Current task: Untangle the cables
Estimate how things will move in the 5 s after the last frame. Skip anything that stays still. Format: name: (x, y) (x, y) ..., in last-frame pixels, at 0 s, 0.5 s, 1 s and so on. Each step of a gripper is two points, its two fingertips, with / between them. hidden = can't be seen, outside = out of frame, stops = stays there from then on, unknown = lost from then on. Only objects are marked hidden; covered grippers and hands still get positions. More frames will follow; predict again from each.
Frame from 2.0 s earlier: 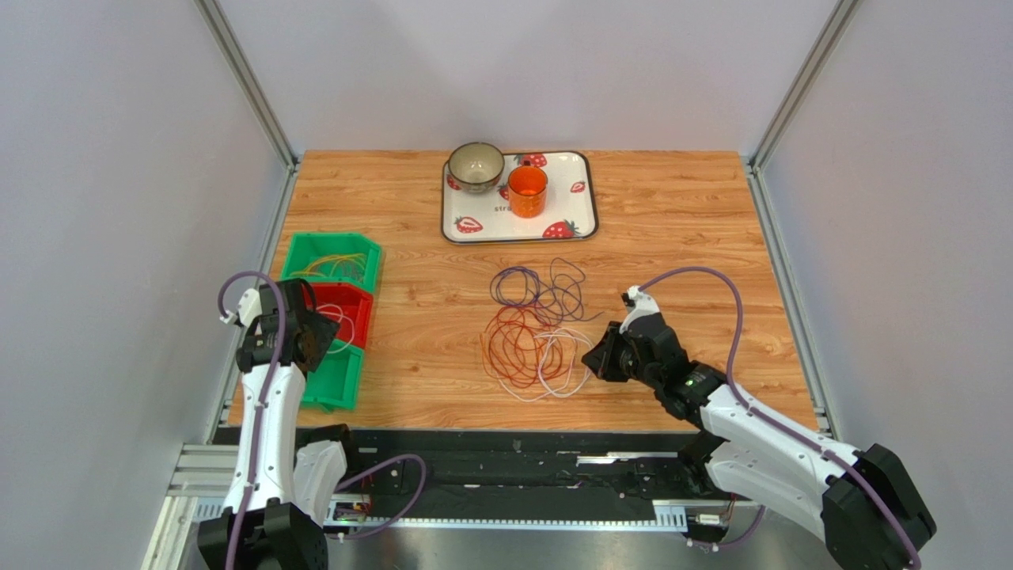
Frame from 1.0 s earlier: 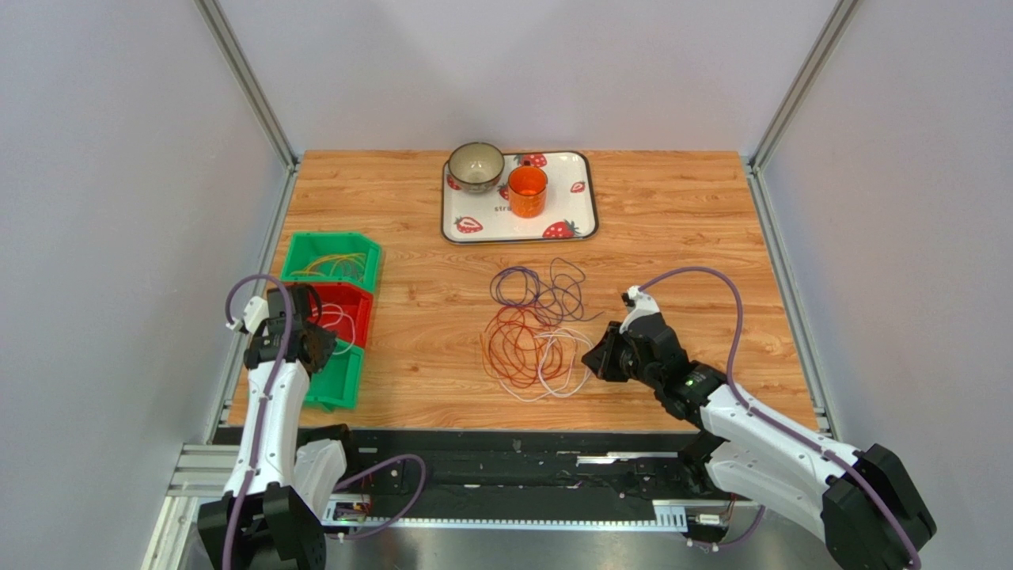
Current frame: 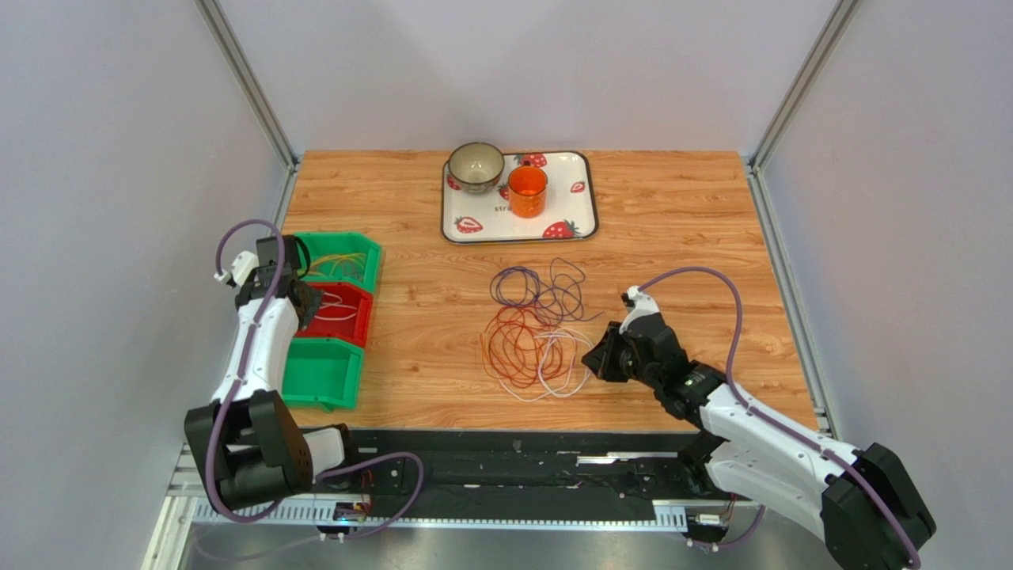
long white cable: (551, 363) (551, 363) (551, 363) (552, 358) (554, 347) (554, 350) (555, 348) (551, 335) (532, 310) (454, 257) (358, 208)
robot's left gripper: (308, 314)/(308, 314) (294, 320)/(301, 309) (280, 307)/(288, 292) (294, 286)/(303, 274) (424, 275)/(438, 272) (514, 314)/(528, 321) (551, 312)/(565, 321) (569, 305)/(569, 305) (509, 247)/(509, 247) (394, 167)/(394, 167) (307, 124)/(307, 124)
robot's right gripper: (584, 359)/(584, 359) (584, 359)/(584, 359) (584, 359)/(584, 359) (584, 357)/(584, 357) (583, 311)/(583, 311) (591, 324)/(591, 324) (594, 327)/(594, 327) (594, 327)/(594, 327) (583, 337)/(606, 335) (575, 359)/(596, 359) (570, 365)/(589, 365)

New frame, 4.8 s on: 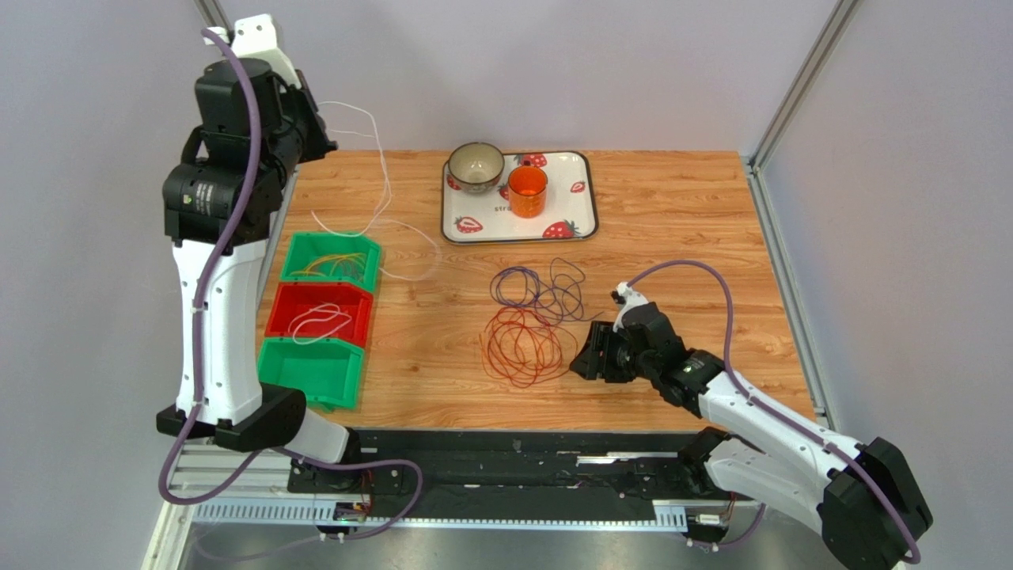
long white cable: (370, 203) (332, 219) (337, 214) (316, 226) (297, 236) (285, 254) (274, 271) (284, 273) (295, 283) (302, 286) (288, 290)
robot's left gripper: (321, 122)/(321, 122) (266, 151)/(266, 151) (262, 124)/(262, 124) (232, 127)/(232, 127) (204, 141)/(204, 141) (178, 174)/(178, 174) (153, 173)/(153, 173) (171, 169)/(171, 169) (181, 184)/(181, 184) (162, 183)/(162, 183) (121, 173)/(121, 173)

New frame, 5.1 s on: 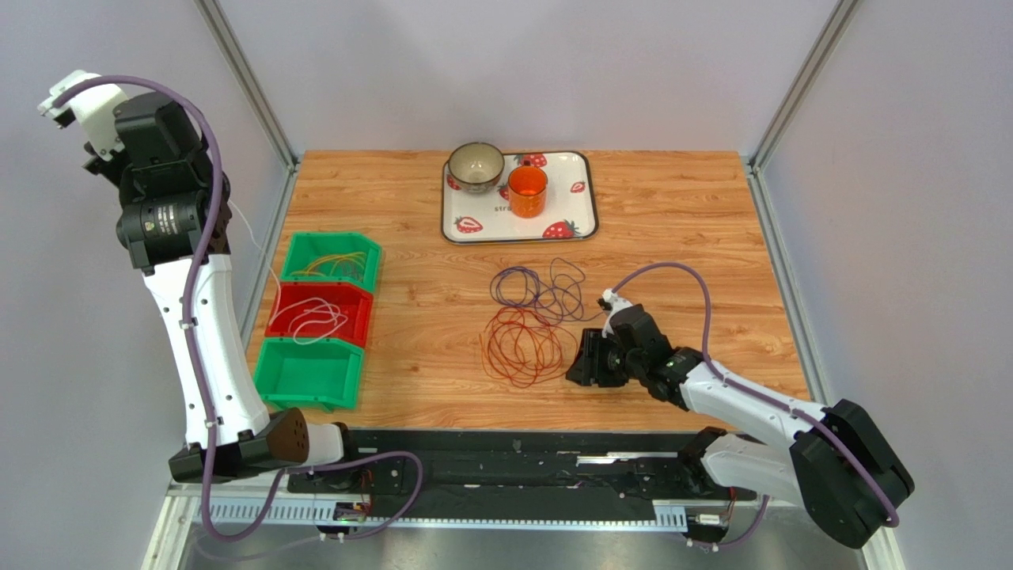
long white cable: (285, 291) (298, 287) (307, 293) (314, 299) (320, 305) stops
robot's left gripper: (131, 179)/(131, 179) (214, 227)/(214, 227) (255, 271)/(255, 271) (251, 293)/(251, 293) (266, 307)/(266, 307) (284, 329)/(284, 329) (288, 326)/(295, 323) (262, 311)/(287, 296) (299, 295)/(338, 276) (411, 327)/(441, 323) (463, 344)/(489, 342)
robot's right gripper: (567, 375)/(583, 375) (567, 374)/(583, 374) (567, 374)/(582, 373) (567, 373)/(582, 373) (566, 371)/(582, 370) (567, 370)/(582, 370) (567, 370)/(582, 370) (567, 369)/(582, 369) (567, 359)/(582, 359) (563, 341)/(577, 342) (574, 354)/(588, 356)

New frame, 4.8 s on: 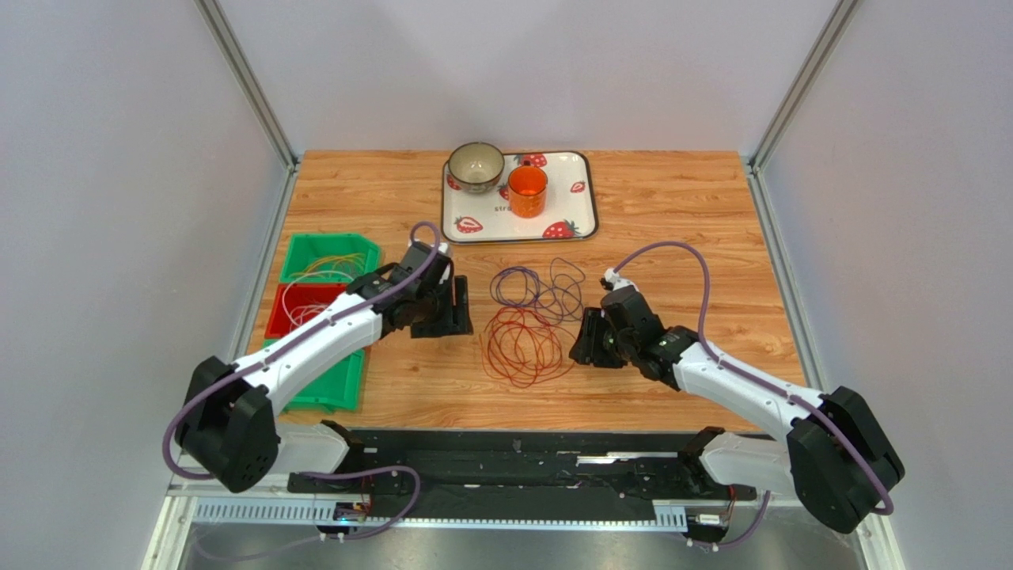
orange cable: (522, 347) (522, 347) (518, 178) (485, 260) (457, 293) (345, 309) (291, 323) (290, 353) (304, 364) (300, 371) (307, 371)
red cable: (524, 342) (524, 342) (518, 305) (516, 291) stops
robot's left gripper: (443, 334)/(472, 332) (487, 341)/(487, 341) (456, 129)/(456, 129) (476, 229)/(476, 229) (427, 231)/(427, 231) (331, 233)/(331, 233) (250, 232)/(250, 232) (216, 254)/(216, 254) (241, 279)/(241, 279) (212, 298)/(212, 298) (253, 318)/(253, 318)

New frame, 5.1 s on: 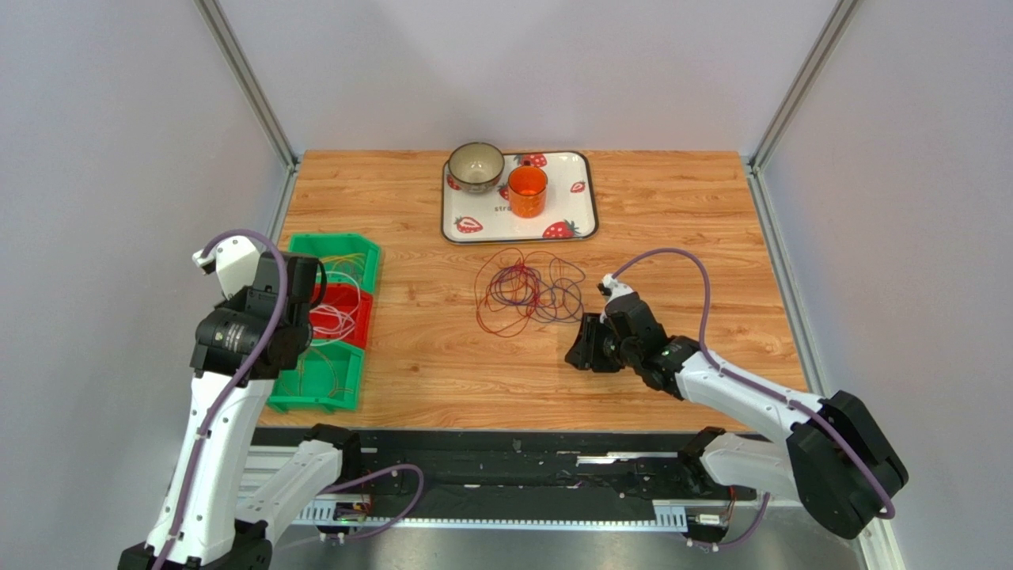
robot's left gripper: (262, 324)/(262, 324) (273, 344)/(273, 344) (293, 351)/(293, 351) (303, 362)/(303, 362) (312, 360)/(312, 360) (297, 355)/(306, 326) (284, 343)/(299, 309) (318, 306)/(340, 283) (430, 279)/(451, 274) (471, 294)/(489, 292) (496, 298)/(496, 298)

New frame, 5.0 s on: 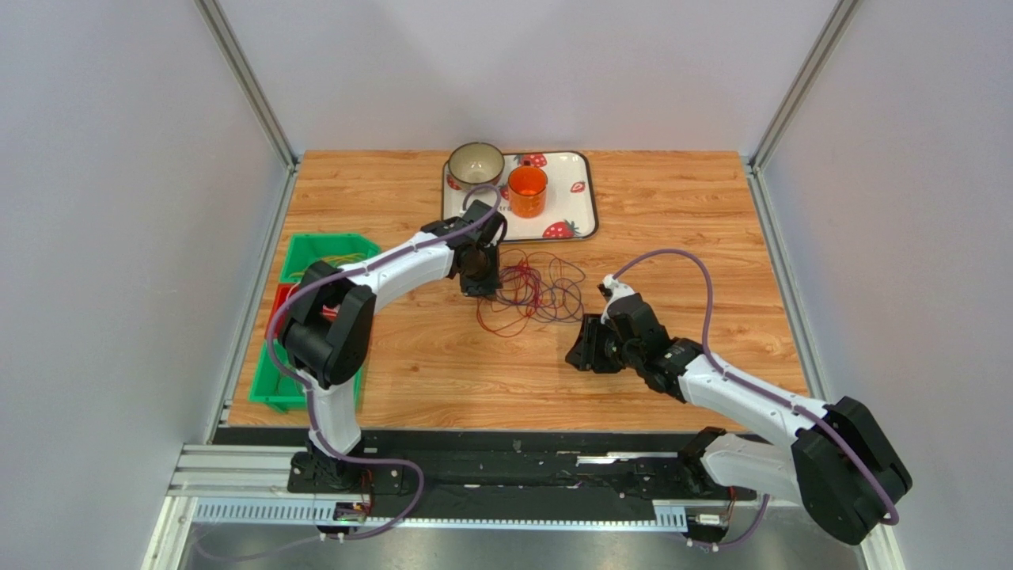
red cable: (516, 290) (513, 295) (506, 312) (502, 323) (502, 323) (502, 326) (502, 320) (495, 313) (461, 312) (461, 344) (461, 348)
robot's left gripper: (496, 298)/(496, 298) (496, 179)/(496, 179) (474, 250)/(474, 250) (452, 302)/(472, 304) (490, 314)/(507, 316) (514, 320)/(514, 320) (505, 292)/(505, 292) (470, 283)/(470, 283) (419, 270)/(419, 270) (435, 328)/(435, 328) (465, 348)/(466, 348)
robot's right gripper: (567, 358)/(580, 358) (567, 358)/(580, 358) (567, 358)/(580, 358) (567, 357)/(581, 358) (568, 357)/(581, 357) (568, 357)/(581, 357) (547, 321)/(562, 321) (523, 304)/(540, 305) (499, 319)/(518, 320) (486, 327)/(506, 327) (523, 329)/(544, 329)

